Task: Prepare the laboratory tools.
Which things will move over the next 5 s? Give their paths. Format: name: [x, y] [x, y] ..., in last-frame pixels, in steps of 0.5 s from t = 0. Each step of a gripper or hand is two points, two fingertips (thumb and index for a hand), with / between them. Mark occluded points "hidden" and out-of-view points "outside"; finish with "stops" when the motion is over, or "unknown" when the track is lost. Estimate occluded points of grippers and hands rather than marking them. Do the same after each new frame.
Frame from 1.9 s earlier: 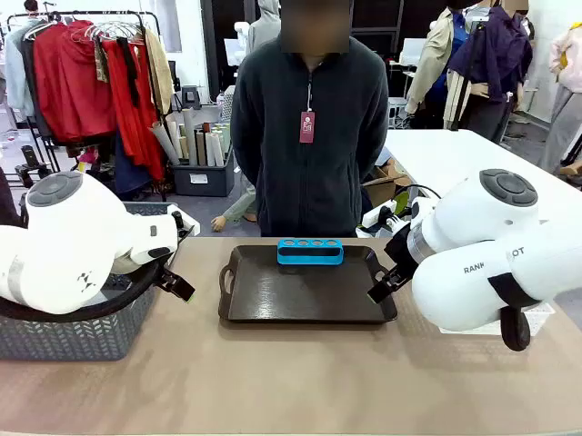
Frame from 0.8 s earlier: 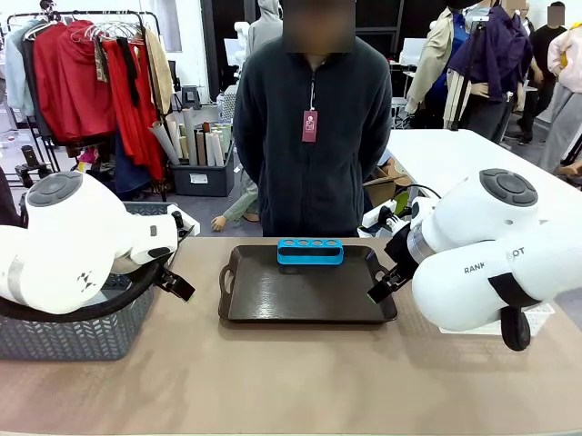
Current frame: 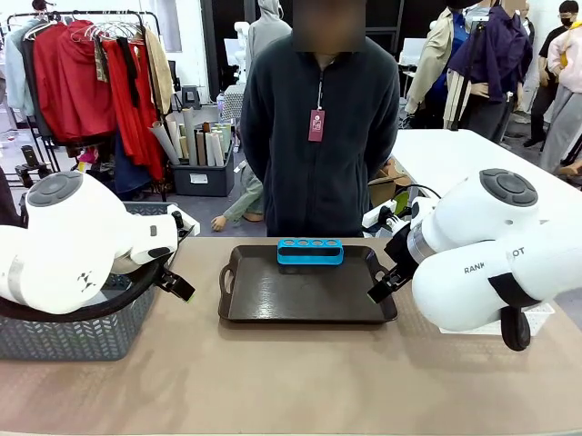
hand on the right: outside outside outside outside outside outside outside [381, 243]/[386, 253] [380, 244]/[384, 253] [381, 243]/[386, 252] [396, 237]/[405, 244]
robot's left gripper: [189, 298]/[160, 280] [189, 298]/[160, 280] [192, 297]/[163, 278] [208, 301]/[180, 281] [222, 274]/[197, 255] [217, 232]/[194, 212] [223, 194]/[200, 174] [225, 162]/[202, 143] [222, 151]/[199, 133] stops
robot's right gripper: [400, 278]/[372, 299] [400, 278]/[372, 299] [390, 285]/[362, 306] [381, 286]/[354, 305] [380, 256]/[354, 273] [387, 206]/[361, 219] [398, 164]/[373, 173] [417, 136]/[391, 143] [429, 127]/[403, 133] stops

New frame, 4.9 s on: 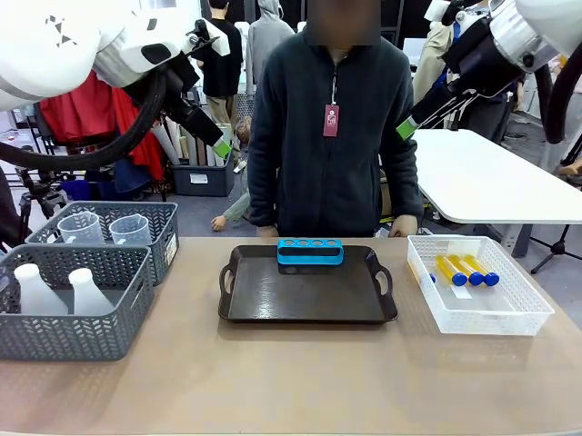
yellow test tube with blue cap: [451, 271] [451, 271] [450, 271] [452, 266] [429, 220] [375, 141] [346, 106] [330, 76] [321, 29] [320, 19] [321, 39]
hand on the right: [390, 236]/[397, 244] [420, 241]/[435, 243] [441, 255]/[460, 257] [448, 266]/[466, 271] [429, 217]/[441, 214] [376, 135]/[382, 123] [338, 98]/[344, 81] [319, 65]/[325, 47] [309, 15]/[316, 1] [311, 5]/[316, 0] [314, 25]/[313, 23]
robot's left gripper: [224, 152]/[200, 133] [224, 152]/[200, 133] [224, 152]/[200, 133] [215, 156]/[192, 138] [160, 157]/[132, 139] [128, 170]/[95, 151] [127, 169]/[94, 151] [128, 184]/[90, 173] [128, 197]/[89, 193] [137, 219]/[100, 217] [136, 232]/[102, 229]

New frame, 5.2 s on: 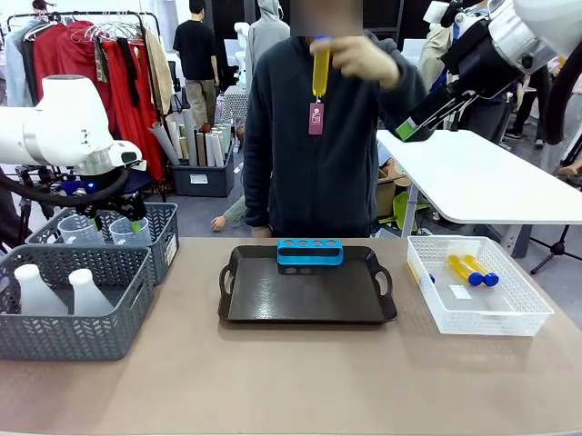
yellow test tube with blue cap: [321, 65] [334, 194] [333, 226] [332, 239] stops
yellow test tube with blue cap: [422, 272] [422, 272] [422, 272] [422, 272] [422, 272] [423, 271] [419, 255] [398, 179] [355, 95] [328, 47] [320, 10]
clear plastic measuring cup: [132, 238] [132, 238] [132, 238] [132, 238] [132, 238] [133, 231] [134, 215] [136, 170] [140, 123] [142, 104] [156, 119]
hand on the left: [269, 242]/[263, 251] [269, 242]/[263, 251] [272, 239]/[266, 248] [280, 237]/[275, 246] [283, 237]/[277, 246] [278, 236]/[273, 245] [273, 236]/[267, 245] [268, 240]/[262, 249] stops
hand on the right: [316, 51]/[310, 45] [327, 186]/[331, 171] [328, 219]/[330, 205] [342, 227]/[336, 217] [370, 214]/[374, 215] [401, 239]/[411, 248] [422, 252]/[433, 262] [399, 176]/[410, 171] [350, 87]/[359, 72] [324, 34]/[329, 25] [318, 0]/[321, 0]
robot's left gripper: [136, 232]/[102, 229] [136, 233]/[101, 230] [136, 242]/[103, 240] [138, 248]/[106, 245] [132, 250]/[115, 248] [126, 249]/[121, 248] [123, 229]/[118, 229] [120, 183]/[115, 182] [123, 132]/[117, 130] [123, 108]/[118, 105] [125, 115]/[119, 113]

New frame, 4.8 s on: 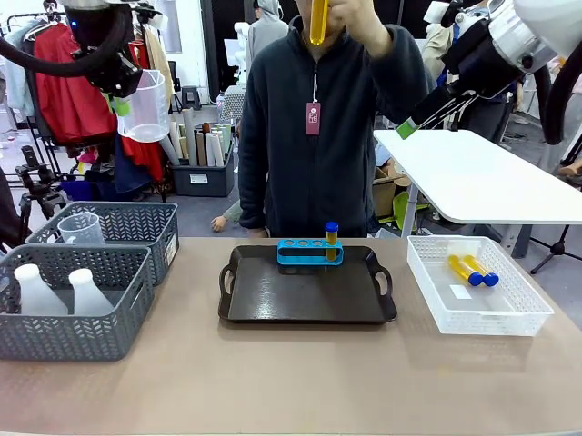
yellow test tube with blue cap: [319, 11] [320, 9] [322, 16] [323, 86] [317, 176] [316, 219] [317, 232] [317, 242] stops
clear plastic measuring cup: [143, 105] [175, 139] [207, 172] [237, 199] [250, 210] [248, 206] [252, 209] [262, 217] [295, 237] [318, 253] [336, 268]
hand on the left: [266, 243]/[259, 252] [266, 243]/[260, 252] [267, 243]/[260, 252] [268, 242]/[262, 251] [269, 240]/[263, 249] [269, 240]/[263, 249] outside outside outside [277, 239]/[271, 248] [275, 237]/[269, 246]
hand on the right: [318, 0]/[320, 0] [318, 0]/[322, 0] [318, 6]/[323, 1] [316, 70]/[322, 53] [314, 167]/[318, 152] [320, 207]/[321, 198] [335, 204]/[338, 203] [349, 205]/[356, 211] [393, 227]/[404, 228] [450, 256]/[469, 258] [455, 266]/[477, 272]
robot's left gripper: [124, 113]/[118, 111] [144, 136]/[139, 134] [187, 177]/[183, 175] [222, 208]/[219, 206] [233, 216]/[230, 214] [226, 210]/[223, 208] [230, 212]/[227, 210] [244, 220]/[241, 218] [276, 239]/[274, 236] [298, 256]/[296, 253] [318, 267]/[317, 264]

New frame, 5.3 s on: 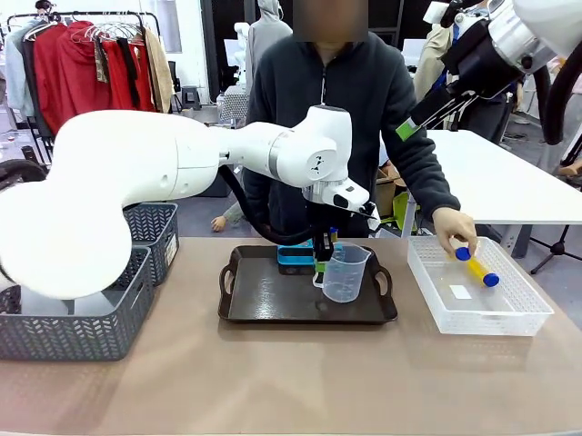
yellow test tube with blue cap: [458, 255] [417, 184] [376, 113] [336, 42] [324, 15] [323, 3] [323, 15] [321, 46] [311, 148] [303, 231] [304, 241]
hand on the left: outside outside outside [267, 243]/[261, 252] [266, 243]/[260, 253] [266, 243]/[260, 253] [268, 243]/[262, 253] [269, 243]/[263, 252] [271, 240]/[265, 249] [273, 237]/[268, 246] [279, 235]/[272, 244]
hand on the right: [452, 254]/[472, 254] [411, 180]/[426, 175] [371, 107]/[381, 96] [330, 33]/[336, 17] [319, 5]/[324, 0] [324, 0]/[328, 0] [321, 7]/[325, 0] [317, 33]/[320, 21] [310, 137]/[308, 128] [305, 221]/[299, 215] [320, 221]/[318, 218]
robot's left gripper: [321, 270]/[320, 266] [324, 276]/[322, 264] [323, 268]/[318, 248] [303, 241]/[295, 221] [258, 208]/[241, 186] [208, 161]/[174, 144] [197, 148]/[158, 133] [196, 150]/[157, 135] [156, 153]/[110, 140] [124, 198]/[76, 190] [117, 244]/[69, 242]

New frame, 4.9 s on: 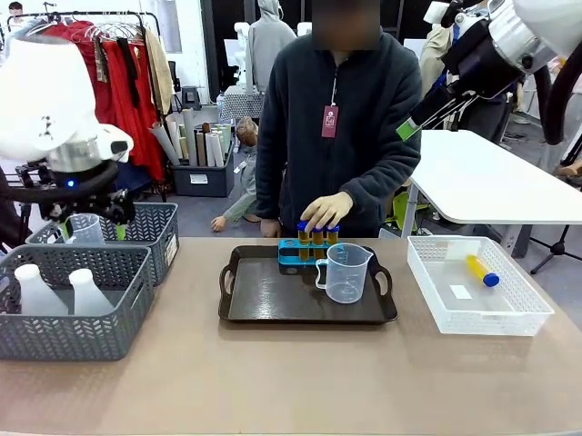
yellow test tube with blue cap: [482, 271] [482, 271] [478, 271] [457, 254] [417, 198] [371, 117] [326, 36] [319, 8] [320, 2] [320, 2] [310, 65]
white plastic conical flask: [92, 301] [92, 301] [92, 301] [92, 301] [91, 285] [87, 247] [84, 209] [101, 149] [113, 120] [117, 115] [171, 143]
hand on the left: [278, 235]/[272, 243] [280, 236]/[274, 244] [278, 237]/[272, 245] [272, 236]/[266, 245] [269, 238]/[262, 247] stops
hand on the right: [308, 223]/[302, 219] [369, 212]/[383, 216] [457, 256]/[480, 262] [451, 253]/[472, 259] [411, 191]/[430, 192] [369, 107]/[378, 105] [326, 23]/[327, 17] [320, 2]/[320, 0] [322, 0]/[321, 0] [322, 0]/[321, 0] [308, 55]/[305, 44]
robot's left gripper: [120, 236]/[72, 232] [104, 267]/[56, 269] [107, 275]/[60, 278] [104, 282]/[66, 284] [96, 285]/[76, 286] [98, 260]/[78, 261] [87, 190]/[65, 188] [106, 121]/[82, 117] [124, 89]/[101, 84] [124, 94]/[101, 89] [178, 122]/[159, 117]

